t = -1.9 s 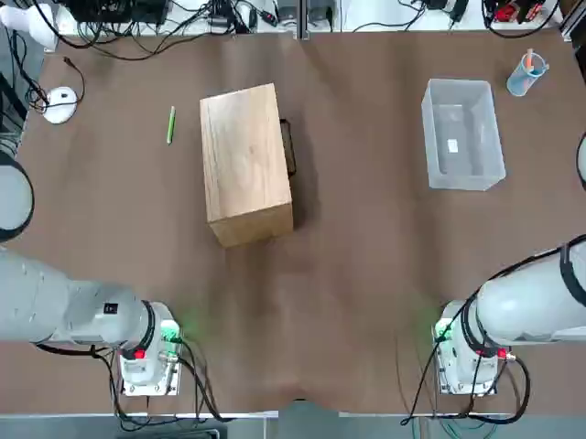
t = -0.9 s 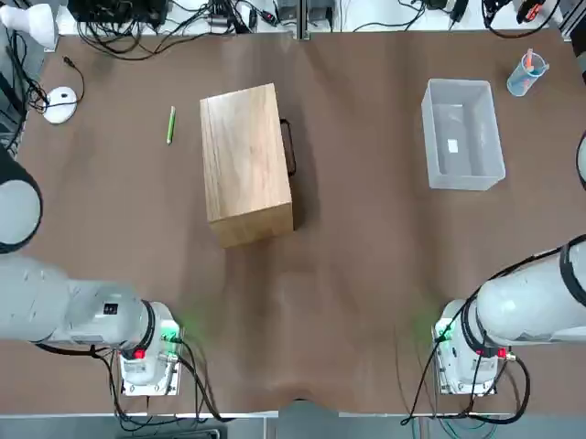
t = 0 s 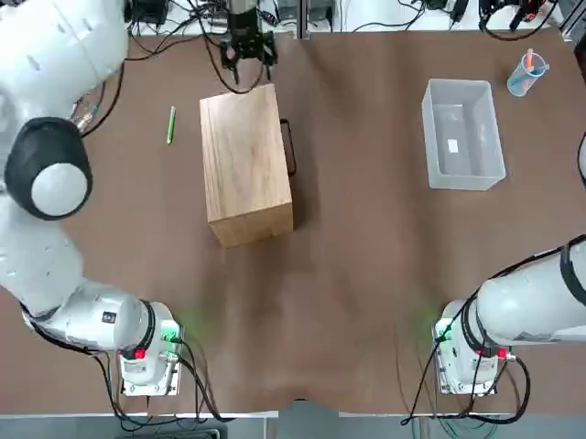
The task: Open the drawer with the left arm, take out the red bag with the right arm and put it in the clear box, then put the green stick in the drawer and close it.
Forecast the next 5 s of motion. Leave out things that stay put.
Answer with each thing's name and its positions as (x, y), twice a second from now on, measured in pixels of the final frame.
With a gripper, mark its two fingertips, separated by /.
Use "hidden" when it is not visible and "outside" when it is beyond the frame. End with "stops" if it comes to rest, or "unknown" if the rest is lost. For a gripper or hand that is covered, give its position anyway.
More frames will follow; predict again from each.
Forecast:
wooden drawer with black handle: (255, 157) (255, 157) (255, 157) (255, 157) (255, 157) (256, 157) (256, 157) (257, 157) (260, 157) (264, 156) (268, 155)
left gripper: (237, 82)/(269, 80) (279, 112)/(310, 109) (288, 132)/(317, 129) (290, 144)/(319, 141) (290, 147)/(317, 144) (290, 150)/(317, 147) (291, 151)/(318, 148) (292, 152)/(318, 149) (296, 152)/(322, 150) (299, 153)/(325, 151) (304, 153)/(323, 151)
right gripper: (482, 29)/(513, 29) (463, 39)/(493, 48) (435, 50)/(464, 59) (434, 53)/(463, 62) stops

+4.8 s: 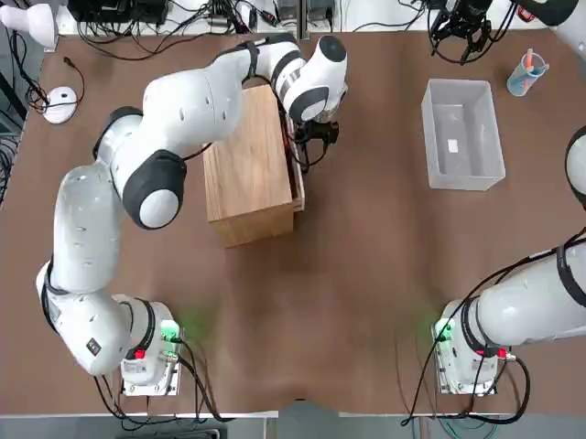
wooden drawer with black handle: (266, 155) (271, 155) (275, 154) (278, 154) (286, 153) (293, 151) (305, 150) (310, 149) stops
small red bag: (279, 143) (284, 142) (288, 141) (291, 141) (298, 140) (305, 139) (316, 138) (321, 138) stops
left gripper: (302, 153)/(325, 151) (307, 153)/(321, 151) (312, 152)/(319, 152) (315, 152)/(320, 151) (322, 150)/(327, 149) (330, 147)/(335, 147) (339, 141)/(349, 138) (341, 132)/(362, 126) (314, 111)/(342, 105) (262, 79)/(292, 73) (211, 58)/(241, 52)
right gripper: (433, 55)/(461, 64) (433, 55)/(461, 64) (433, 55)/(461, 64) (433, 55)/(461, 64) (433, 55)/(461, 64) (433, 55)/(461, 64) (433, 54)/(461, 63) (433, 50)/(462, 59) (414, 42)/(442, 57) (367, 51)/(387, 76) (330, 90)/(341, 117)

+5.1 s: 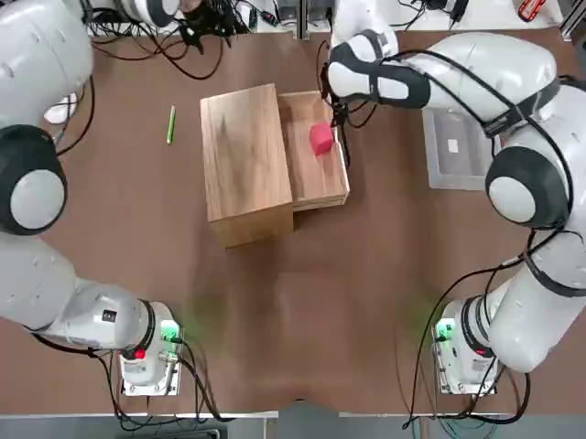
small red bag: (321, 138) (321, 138) (321, 138) (320, 141) (320, 143) (320, 139) (341, 109) (370, 85) (428, 88) (459, 103) (469, 122)
green stick: (171, 124) (171, 124) (171, 124) (171, 124) (171, 124) (171, 123) (182, 98) (200, 78) (247, 80) (285, 99) (311, 127)
left gripper: (201, 54)/(231, 48) (173, 76)/(199, 71) (170, 110)/(193, 107) (157, 122)/(179, 120) (164, 128)/(179, 126) (168, 125)/(174, 124) (179, 100)/(185, 98) (197, 80)/(203, 78) (243, 80)/(250, 78) (281, 98)/(289, 96) (308, 126)/(315, 124)
right gripper: (323, 99)/(333, 126) (322, 115)/(330, 140) (321, 123)/(329, 147) (320, 134)/(325, 157) (318, 139)/(320, 159) (317, 138)/(319, 154) (336, 103)/(344, 121) (362, 76)/(376, 95) (419, 83)/(436, 96) (450, 100)/(467, 109) (461, 123)/(477, 129)

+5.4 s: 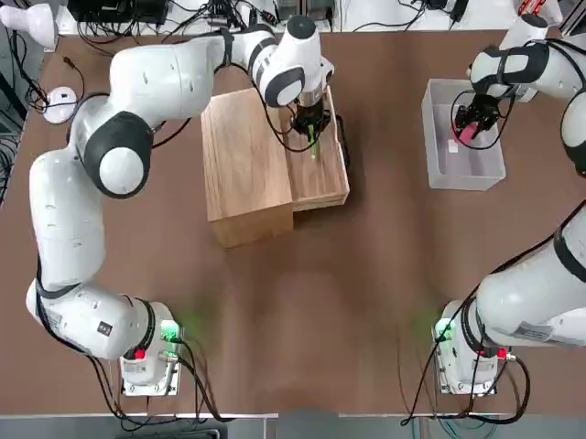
wooden drawer with black handle: (310, 149) (310, 149) (310, 149) (310, 149) (310, 149) (310, 149) (310, 149) (310, 149) (305, 149) (291, 151) (272, 154)
small red bag: (466, 131) (461, 137) (458, 141) stops
green stick: (312, 140) (322, 145) (328, 148) (328, 148) (328, 148) (328, 148) (328, 148) (328, 148) (323, 147) (309, 148) (299, 150)
left gripper: (309, 138)/(317, 136) (294, 123)/(316, 120) (270, 98)/(300, 95) (228, 67)/(259, 64) (181, 51)/(213, 48) (133, 40)/(167, 38) (100, 34)/(134, 32) (95, 33)/(130, 31) (98, 34)/(133, 32) (105, 35)/(140, 33) (110, 36)/(145, 34)
right gripper: (457, 132)/(473, 138) (453, 127)/(475, 132) (440, 103)/(465, 108) (408, 75)/(423, 85) (369, 96)/(371, 109) (347, 127)/(348, 135) (344, 142)/(346, 147) (343, 146)/(345, 150) (337, 147)/(339, 152) (323, 153)/(325, 157) (306, 162)/(308, 166)

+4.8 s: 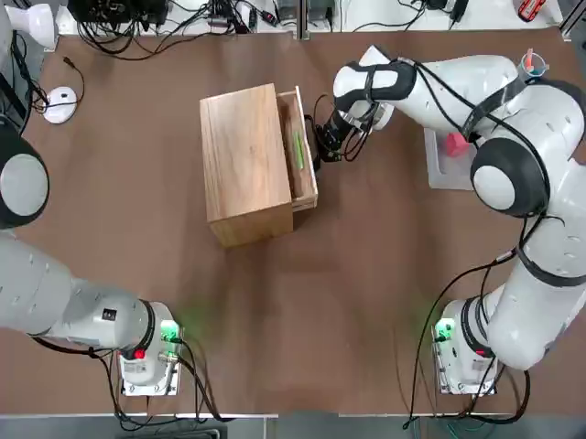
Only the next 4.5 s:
wooden drawer with black handle: (279, 153) (264, 156) (255, 157) stops
right gripper: (313, 158)/(315, 163) (298, 166)/(299, 171) (290, 169)/(292, 174) (293, 157)/(294, 163) (329, 115)/(335, 129) (390, 70)/(410, 92) (472, 32)/(502, 45) (497, 10)/(529, 20) (502, 7)/(535, 15) (502, 7)/(535, 15)

